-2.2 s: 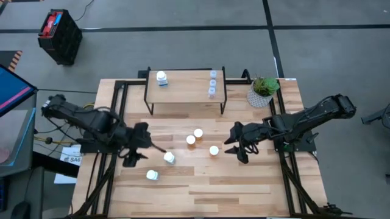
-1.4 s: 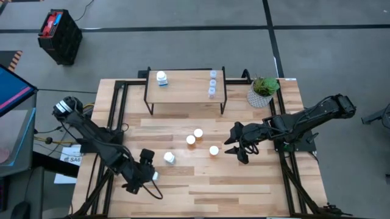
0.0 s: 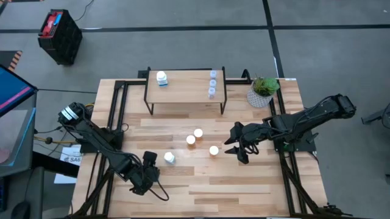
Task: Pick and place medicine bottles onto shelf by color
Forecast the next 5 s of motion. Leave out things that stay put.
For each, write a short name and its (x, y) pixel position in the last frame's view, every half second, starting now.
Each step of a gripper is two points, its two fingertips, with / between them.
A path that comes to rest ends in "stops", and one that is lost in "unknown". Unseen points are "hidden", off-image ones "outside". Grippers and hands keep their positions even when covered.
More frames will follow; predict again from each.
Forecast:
robot's left gripper: (156, 170)/(154, 180) (155, 157)/(152, 163) (161, 98)/(160, 104) (166, 86)/(165, 91) (160, 81)/(160, 87) (161, 79)/(161, 84) (163, 78)/(163, 86) (162, 77)/(162, 85) (169, 81)/(168, 90) (167, 105)/(165, 114) (162, 125)/(159, 134)
robot's right gripper: (225, 153)/(225, 144) (225, 153)/(224, 144) (224, 151)/(224, 142) (223, 149)/(224, 140) (224, 149)/(224, 140) (224, 149)/(224, 140) (224, 149)/(224, 140) (224, 149)/(224, 140) (224, 149)/(224, 140) (226, 150)/(227, 141) (226, 161)/(225, 152)

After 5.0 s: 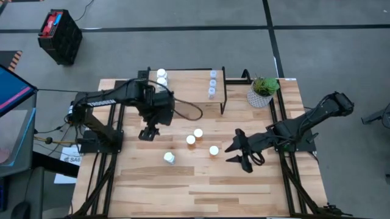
robot's left gripper: (162, 125)/(159, 134) (165, 137)/(162, 146) (169, 144)/(166, 154) (169, 149)/(165, 158) (172, 152)/(169, 162) (172, 153)/(169, 163) (170, 158)/(167, 167) (171, 159)/(168, 168) (171, 160)/(167, 168) (168, 152)/(165, 157) (162, 108)/(162, 114)
robot's right gripper: (226, 161)/(225, 152) (229, 167)/(228, 158) (227, 163)/(227, 153) (224, 145)/(227, 137) (220, 148)/(224, 140) stops

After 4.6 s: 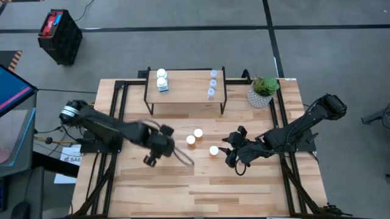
robot's left gripper: (168, 145)/(165, 151) (161, 102)/(160, 109) (163, 93)/(163, 99) (164, 87)/(164, 94) (161, 87)/(162, 96) (163, 83)/(164, 92) (170, 83)/(170, 92) (174, 91)/(174, 99) (174, 83)/(174, 91) (169, 79)/(170, 87) (185, 95)/(185, 104)

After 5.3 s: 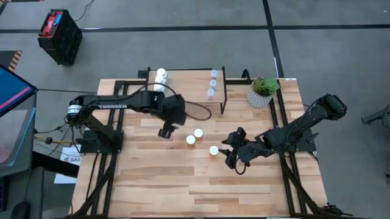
orange pill bottle with white cap: (214, 151) (214, 151) (214, 151) (214, 151) (214, 151) hidden hidden hidden hidden hidden (219, 159)
robot's left gripper: (182, 119)/(179, 127) (166, 132)/(162, 140) (157, 128)/(154, 137) (162, 123)/(162, 132) (162, 127)/(162, 136) stops
robot's right gripper: (218, 150)/(222, 142) (218, 150)/(221, 142) (215, 142)/(219, 135) (213, 139)/(217, 132) (209, 153)/(212, 144) (208, 154)/(210, 143) (212, 156)/(213, 144) (210, 157)/(212, 145) (210, 155)/(213, 142) (210, 153)/(214, 140) (210, 156)/(212, 143)

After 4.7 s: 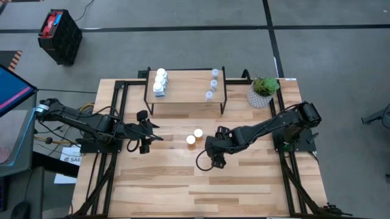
orange pill bottle with white cap: hidden (219, 159) (236, 162) (236, 162) hidden hidden hidden hidden hidden (208, 142) (191, 121)
robot's right gripper: (211, 155)/(214, 142) (211, 157)/(214, 144) (219, 154)/(224, 142) (238, 167)/(247, 157) (233, 165)/(241, 156) (233, 166)/(241, 157) (230, 163)/(237, 154) (229, 162)/(236, 153) (229, 161)/(234, 155) (213, 150)/(217, 145) (187, 125)/(192, 120)

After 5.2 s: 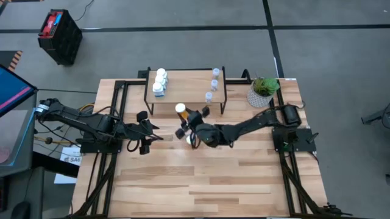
orange pill bottle with white cap: (182, 111) (180, 98) (183, 92) stops
robot's right gripper: (179, 112)/(185, 108) (176, 98)/(182, 95) (180, 91)/(186, 88) (180, 89)/(188, 85) (178, 90)/(187, 86) (176, 87)/(186, 82) (172, 90)/(182, 83) (202, 107)/(210, 97) (203, 106)/(209, 98) (206, 103)/(209, 100) (212, 98)/(215, 95)

